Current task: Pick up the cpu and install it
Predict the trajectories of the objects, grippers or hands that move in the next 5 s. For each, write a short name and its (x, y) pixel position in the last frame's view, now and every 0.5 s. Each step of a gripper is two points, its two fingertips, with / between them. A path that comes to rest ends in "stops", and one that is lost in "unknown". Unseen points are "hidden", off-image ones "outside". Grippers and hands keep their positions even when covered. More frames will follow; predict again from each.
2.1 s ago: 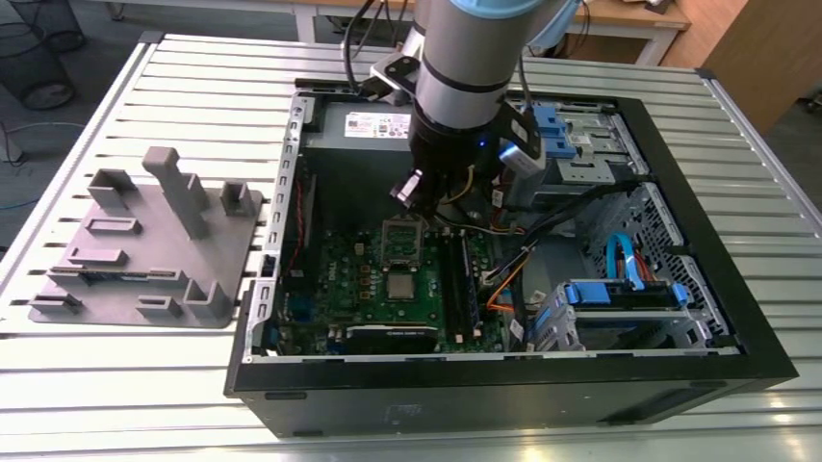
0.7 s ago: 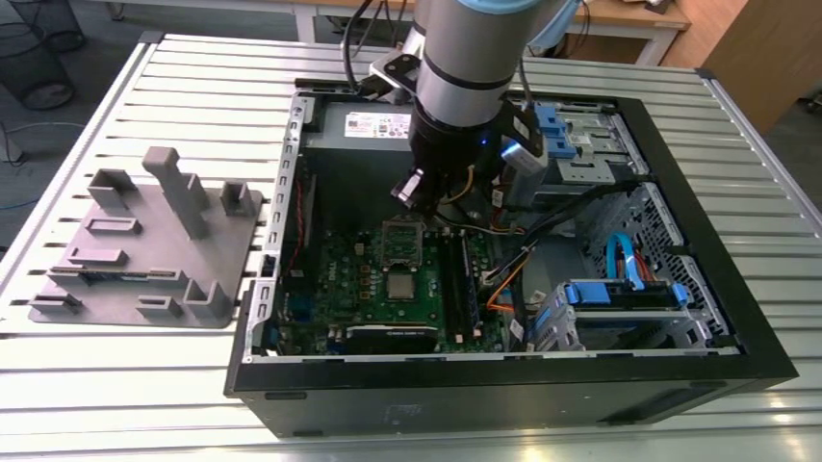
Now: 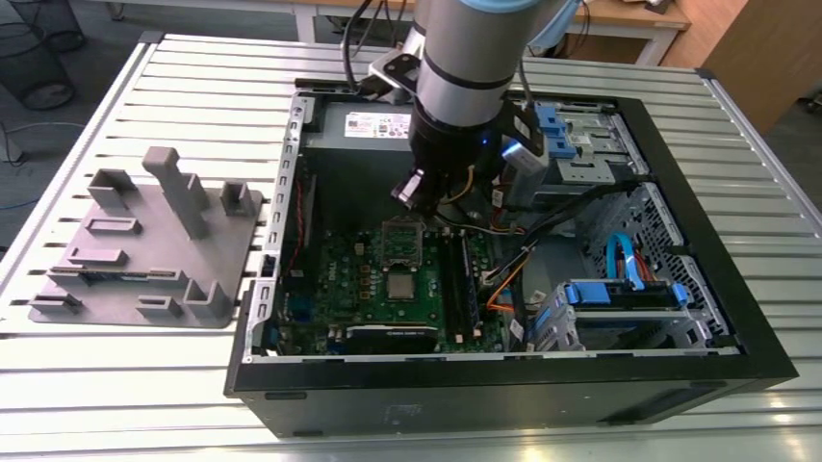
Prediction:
metal CPU socket load plate: (401, 243) (401, 243) (401, 245) (401, 248) (401, 250) (401, 253) (401, 260) (401, 270) (401, 280) stops
gripper: (429, 218)/(429, 219) (429, 221)/(428, 221) (429, 224)/(429, 224) (429, 228)/(429, 228) (430, 233)/(429, 233) (430, 240)/(430, 241) (431, 248)/(431, 248) (432, 254)/(431, 254) stops

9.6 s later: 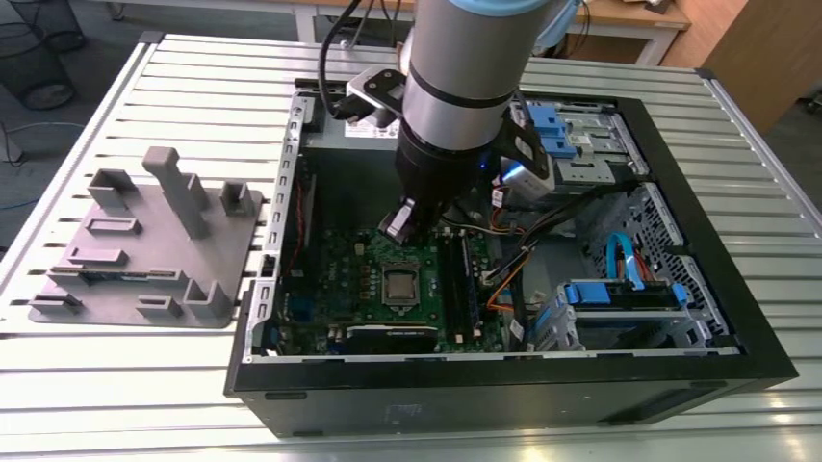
gripper: (421, 249)/(421, 249) (421, 248)/(421, 248) (421, 245)/(421, 246) (421, 244)/(421, 244) (421, 242)/(420, 242) (421, 240)/(420, 241) (421, 239)/(420, 240) (421, 236)/(420, 236) (423, 232)/(422, 232) (428, 230)/(428, 230) (434, 227)/(433, 227)

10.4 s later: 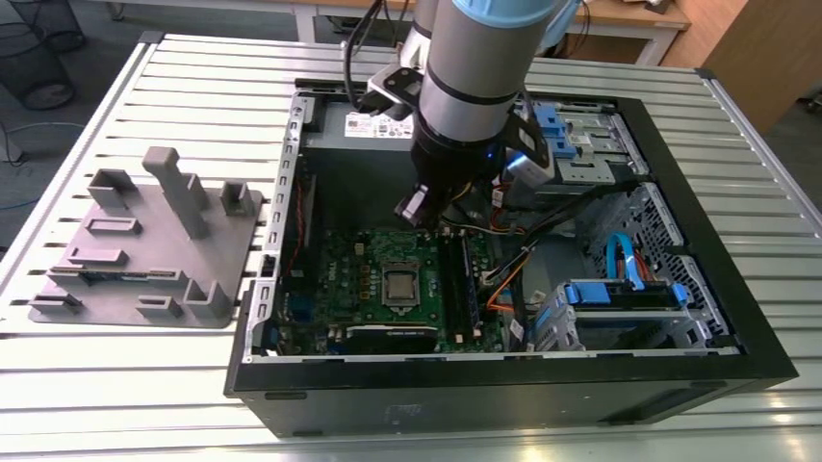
gripper: (431, 232)/(431, 233) (431, 235)/(431, 236) (432, 238)/(431, 239) (432, 242)/(432, 243) (432, 246)/(432, 246) (432, 246)/(432, 246) (432, 248)/(432, 248) stops

